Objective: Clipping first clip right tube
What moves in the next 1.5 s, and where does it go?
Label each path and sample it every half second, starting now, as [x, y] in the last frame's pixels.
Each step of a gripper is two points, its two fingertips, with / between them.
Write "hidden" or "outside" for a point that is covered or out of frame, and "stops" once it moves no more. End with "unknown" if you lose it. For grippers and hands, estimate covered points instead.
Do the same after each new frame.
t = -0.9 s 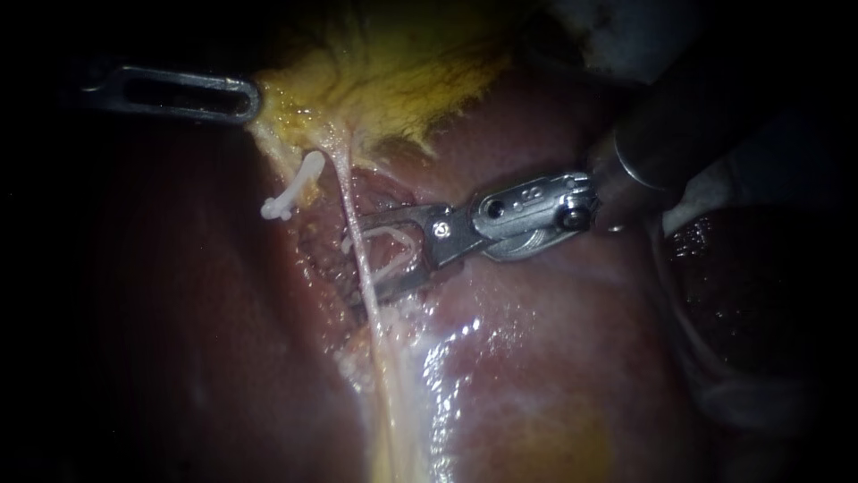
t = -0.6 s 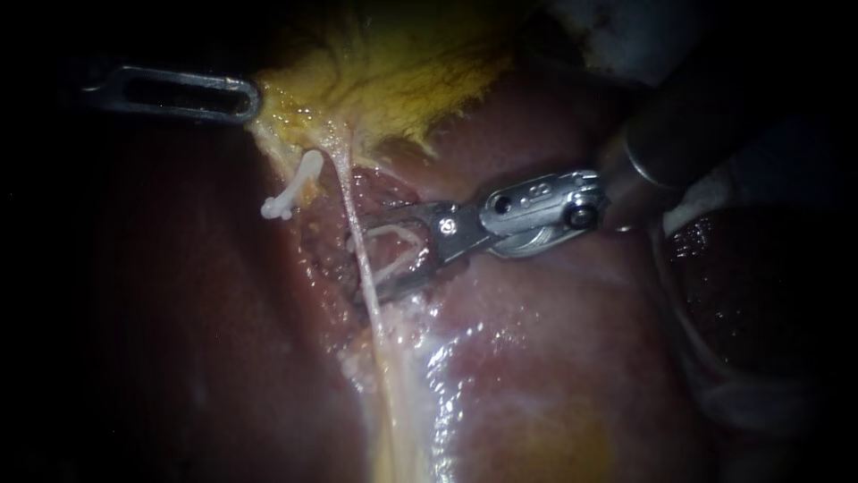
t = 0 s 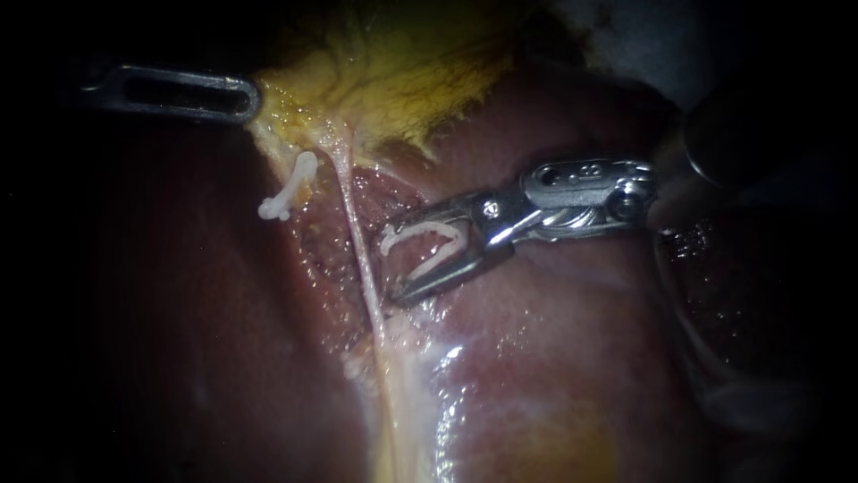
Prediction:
white plastic clip: [422, 250] [406, 281] [388, 323] [373, 354]
right gripper: [382, 231]/[393, 298] [363, 272]/[377, 331] [345, 312]/[365, 376] [328, 346]/[355, 404]

